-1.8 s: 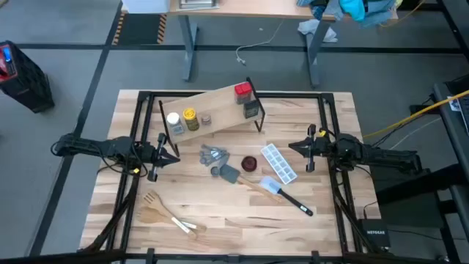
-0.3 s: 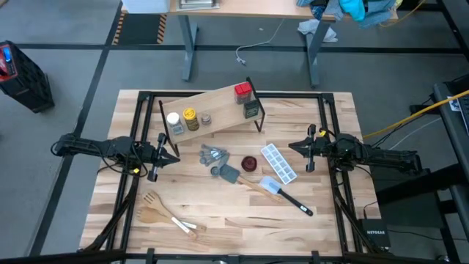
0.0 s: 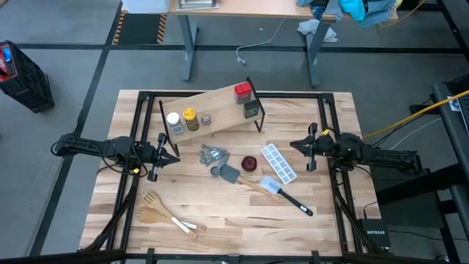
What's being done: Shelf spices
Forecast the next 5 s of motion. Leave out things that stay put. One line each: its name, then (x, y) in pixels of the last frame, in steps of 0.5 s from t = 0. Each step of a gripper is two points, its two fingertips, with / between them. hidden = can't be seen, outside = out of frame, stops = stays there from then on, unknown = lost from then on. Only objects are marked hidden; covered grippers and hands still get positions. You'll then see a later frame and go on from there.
robot's right gripper: (289, 145)/(289, 144) (290, 145)/(290, 144) (291, 137)/(292, 133) (294, 134)/(296, 125) (279, 125)/(282, 115) (259, 114)/(262, 104) (256, 106)/(259, 96) (257, 112)/(259, 103) (257, 105)/(260, 95) (256, 107)/(259, 97) (261, 107)/(262, 98)

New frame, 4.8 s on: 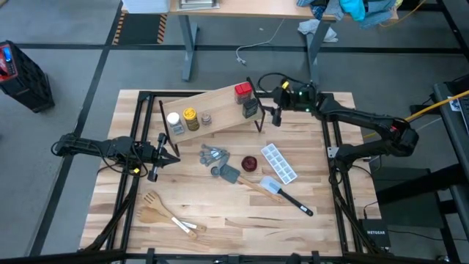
black spice tin: (250, 109) (250, 109) (249, 110) (248, 111) (248, 112) (243, 125) (234, 156) (229, 182) (230, 193) (227, 196) (224, 196)
robot's right gripper: (259, 106)/(261, 97) (258, 111)/(258, 101) (255, 111)/(255, 102) (252, 113)/(251, 104) (248, 116)/(247, 108) (242, 126)/(242, 122) (235, 153)/(234, 148) (236, 183)/(235, 178) (229, 198)/(228, 193) (226, 198)/(227, 193) (221, 203)/(222, 188)

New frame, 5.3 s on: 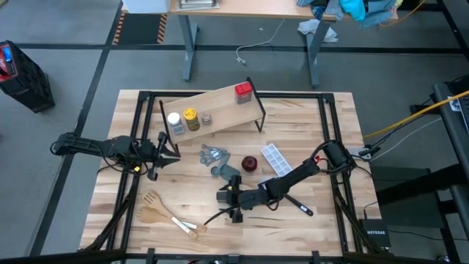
robot's left gripper: (181, 157)/(180, 160) (180, 147)/(179, 156) stops
robot's right gripper: (219, 208)/(220, 189) (218, 208)/(218, 189) (217, 203)/(217, 184) (221, 182)/(222, 163) (254, 134)/(264, 116) (288, 116)/(307, 107) (296, 102)/(315, 99) (301, 95)/(319, 98) (282, 93)/(301, 91) (256, 96)/(268, 83) (255, 95)/(265, 80)

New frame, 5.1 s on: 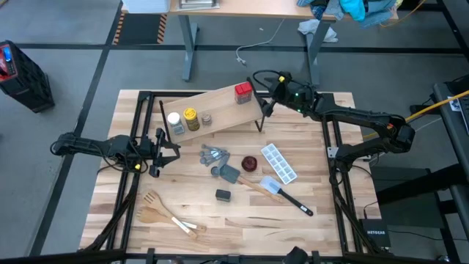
red-lidded spice container: (243, 93) (243, 93) (243, 93) (243, 93) (243, 93) (243, 93) (243, 93) (244, 92) (244, 123) (245, 155) (244, 180)
robot's right gripper: (255, 95)/(265, 79) (255, 93)/(265, 77) (249, 101)/(256, 86) (250, 95)/(255, 80) (244, 97)/(247, 82) (239, 93)/(241, 82) (239, 93)/(240, 85) (242, 92)/(242, 84) (239, 138)/(235, 128) (236, 169)/(235, 158) (239, 181)/(239, 171)

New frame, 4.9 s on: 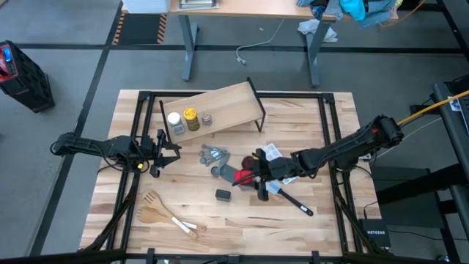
red-lidded spice container: (245, 180) (243, 183) (241, 187) (238, 189) stops
robot's left gripper: (182, 149)/(181, 157) (182, 149)/(181, 158) (182, 149)/(181, 158) (182, 149)/(181, 158) (182, 149)/(181, 158) (182, 149)/(181, 158) (182, 149)/(181, 157) (171, 140)/(170, 151) (165, 122)/(167, 131) (167, 122)/(170, 131) (168, 116)/(172, 124)
robot's right gripper: (240, 181)/(241, 171) (238, 183)/(239, 174) (237, 187)/(238, 178) (234, 188)/(235, 179) (235, 194)/(235, 181) (235, 197)/(234, 183) (234, 189)/(233, 174) (234, 188)/(234, 173) (234, 185)/(234, 170) stops

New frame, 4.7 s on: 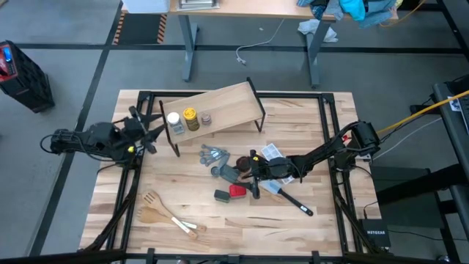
robot's left gripper: (164, 116)/(168, 124) (167, 115)/(172, 123) (164, 111)/(169, 119) (169, 119)/(172, 127) (168, 118)/(172, 126) (169, 118)/(172, 127) (168, 118)/(171, 127) (164, 113)/(173, 130) (164, 116)/(174, 132) (166, 115)/(177, 131) (170, 114)/(181, 130)

